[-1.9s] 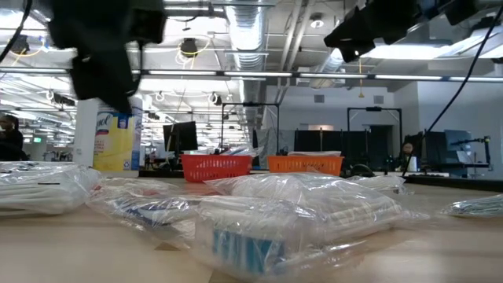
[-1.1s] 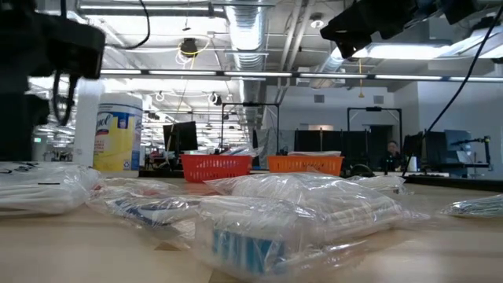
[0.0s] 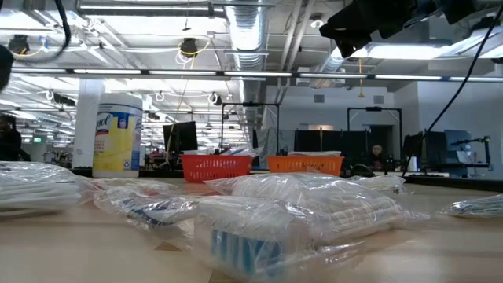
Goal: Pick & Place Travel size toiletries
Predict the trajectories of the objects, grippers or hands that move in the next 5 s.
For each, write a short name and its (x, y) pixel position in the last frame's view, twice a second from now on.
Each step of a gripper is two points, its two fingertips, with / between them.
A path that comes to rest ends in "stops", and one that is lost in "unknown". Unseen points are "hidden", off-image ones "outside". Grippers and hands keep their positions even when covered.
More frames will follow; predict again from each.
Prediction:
white vanity pack of cotton swabs: (24, 188) (26, 187) (59, 187) (72, 187) (72, 187) (71, 186) (67, 147) (164, 55) (203, 32) (217, 32) (216, 38)
robot's left gripper: outside outside (88, 161)/(88, 161) (11, 137)/(13, 130) outside/(8, 180) (28, 204)/(32, 191) (30, 150)/(30, 149) (155, 68)/(155, 68) (194, 39)/(194, 39) (200, 47)/(200, 47) (196, 53)/(196, 53)
robot's right gripper: (329, 25)/(322, 31) (329, 25)/(322, 31) (328, 24)/(322, 31) (329, 25)/(322, 31) (328, 23)/(322, 30) (328, 23)/(322, 30) (322, 20)/(316, 28) (261, 30)/(259, 38) (251, 26)/(250, 34) (249, 22)/(248, 50) outside/(246, 38)

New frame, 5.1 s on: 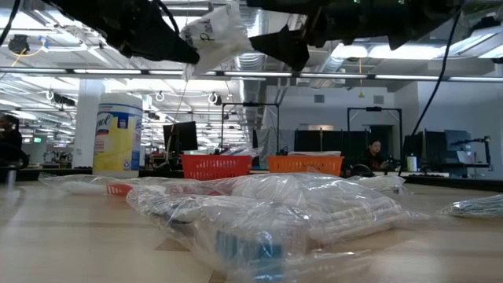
white vanity pack of cotton swabs: (215, 39) (218, 53) (221, 54) (228, 21) hidden hidden hidden hidden hidden hidden hidden
robot's left gripper: (198, 60)/(198, 60) (202, 71)/(202, 71) (203, 70)/(203, 70) (177, 1)/outside outside outside outside outside outside outside outside
robot's right gripper: (247, 3)/(245, 41) (236, 34)/(239, 60) (237, 49)/(238, 52) (246, 15)/(246, 15) outside outside outside outside outside outside outside

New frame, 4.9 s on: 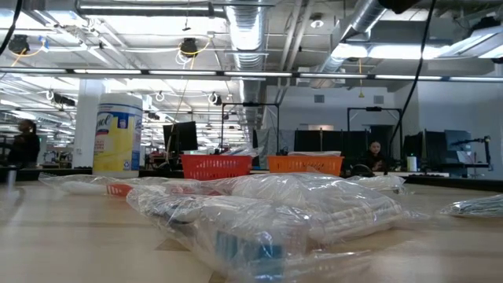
white vanity pack of cotton swabs: hidden hidden hidden hidden hidden hidden (232, 25) (236, 35) (238, 37) (239, 38) (241, 45)
robot's left gripper: outside outside outside outside outside (218, 16)/(217, 14) (217, 34)/(216, 32) (224, 44)/(223, 43) (225, 46)/(224, 45) (227, 47)/(226, 44) (216, 24)/(214, 1)
robot's right gripper: outside outside outside outside outside outside outside/(234, 11) (245, 5)/(239, 23) (239, 7)/(236, 16) (241, 13)/(241, 13) (244, 24)/(244, 24)

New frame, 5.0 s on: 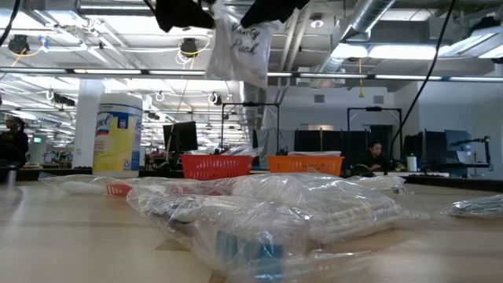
white vanity pack of cotton swabs: (241, 45) (267, 85) (293, 103) (304, 119) (310, 134) (317, 149) stops
robot's left gripper: (216, 24)/(214, 1) (202, 19)/outside (205, 20)/outside (205, 20)/outside (205, 19)/outside (205, 19)/outside (206, 19)/outside (207, 17)/outside (207, 16)/outside (212, 18)/outside (227, 51)/(227, 33)
robot's right gripper: (244, 24)/(244, 24) (264, 66)/(264, 66) (295, 79)/(295, 79) (298, 111)/(298, 111) (310, 134)/(310, 134) (313, 136)/(313, 135) (305, 77)/(306, 79) (302, 8)/(299, 14) outside outside outside

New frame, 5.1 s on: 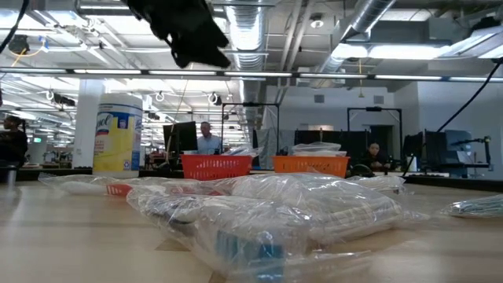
small clear plastic packet: (368, 187) (368, 187) (368, 187) (368, 187) (368, 187) (368, 187) (368, 187) (368, 187) (368, 187) (367, 184) (351, 147)
robot's left gripper: (229, 64)/(226, 46) (229, 97)/(226, 83) (225, 90)/(222, 79) (284, 77)/(283, 69) (337, 126)/(338, 123) (360, 156)/(362, 156) (370, 175)/(372, 179) (363, 189)/(365, 192) (362, 193)/(363, 196) (359, 196)/(360, 197) (350, 150)/(350, 150)

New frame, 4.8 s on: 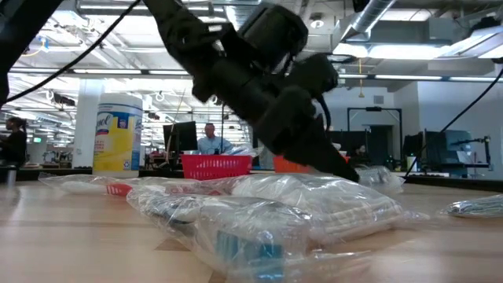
small clear plastic packet: (366, 178) (329, 100) (265, 30) hidden hidden hidden hidden hidden hidden hidden hidden
robot's left gripper: (354, 177)/(354, 178) (317, 106)/(318, 105) (270, 18)/(269, 14) outside outside outside outside outside outside outside outside

